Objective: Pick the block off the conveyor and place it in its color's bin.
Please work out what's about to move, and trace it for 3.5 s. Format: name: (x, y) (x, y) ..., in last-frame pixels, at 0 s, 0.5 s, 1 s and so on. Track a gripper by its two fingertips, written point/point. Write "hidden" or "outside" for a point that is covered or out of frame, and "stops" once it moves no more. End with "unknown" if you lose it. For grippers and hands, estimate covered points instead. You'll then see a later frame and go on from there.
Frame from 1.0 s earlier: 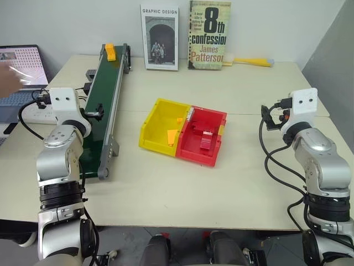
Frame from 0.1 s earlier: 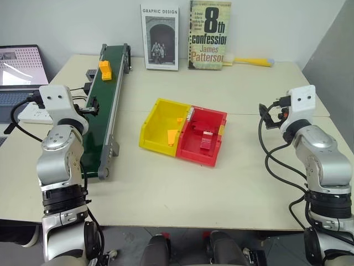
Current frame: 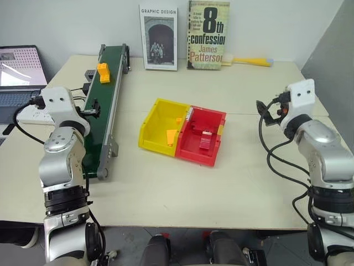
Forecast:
yellow-orange toy block: (103, 73) (100, 86) (96, 99) (92, 114) (106, 116) (173, 111) (159, 109) (164, 124)
left gripper: (61, 110)/(85, 112) (69, 111)/(93, 112) (76, 111)/(102, 112) (82, 114)/(104, 114) (104, 110)/(115, 114) (181, 102)/(189, 109) (165, 100)/(174, 106) (158, 99)/(175, 111)
right gripper: (257, 100)/(281, 94) (235, 108)/(254, 94) (213, 115)/(226, 93) (201, 119)/(210, 93) (206, 122)/(216, 95) (216, 132)/(227, 106) (216, 136)/(228, 109) (213, 139)/(225, 111)

